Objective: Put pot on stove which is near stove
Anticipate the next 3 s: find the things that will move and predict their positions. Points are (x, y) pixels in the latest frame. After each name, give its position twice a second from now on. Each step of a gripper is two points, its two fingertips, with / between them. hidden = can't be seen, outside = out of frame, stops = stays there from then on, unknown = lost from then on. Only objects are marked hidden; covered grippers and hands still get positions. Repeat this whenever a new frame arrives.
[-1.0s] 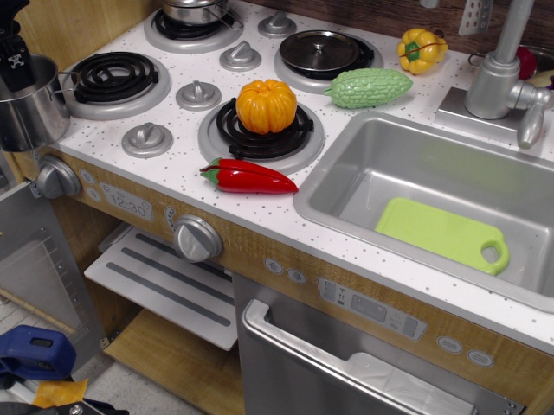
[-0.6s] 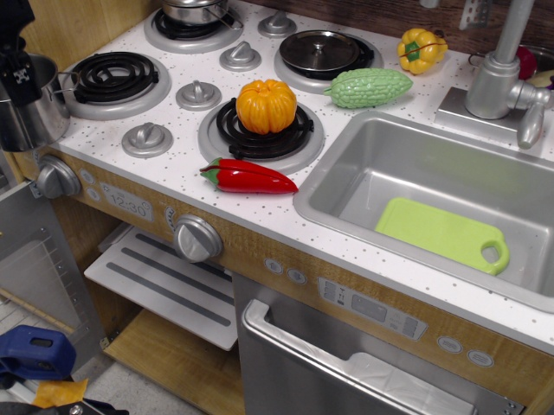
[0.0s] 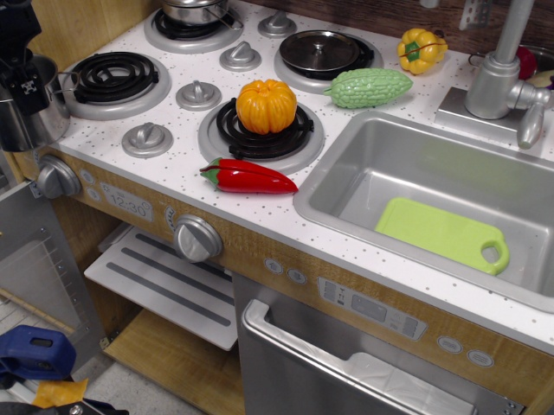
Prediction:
steel pot with wire handles: (24, 103) (24, 103) (21, 104) (17, 98) (28, 70) (46, 57) (64, 44)
black robot gripper: (35, 112)/(31, 89) (31, 124)/(27, 101) (31, 133)/(27, 114) (31, 134)/(27, 122) (39, 107)/(35, 98) (55, 94)/(51, 85) (71, 80)/(67, 72)

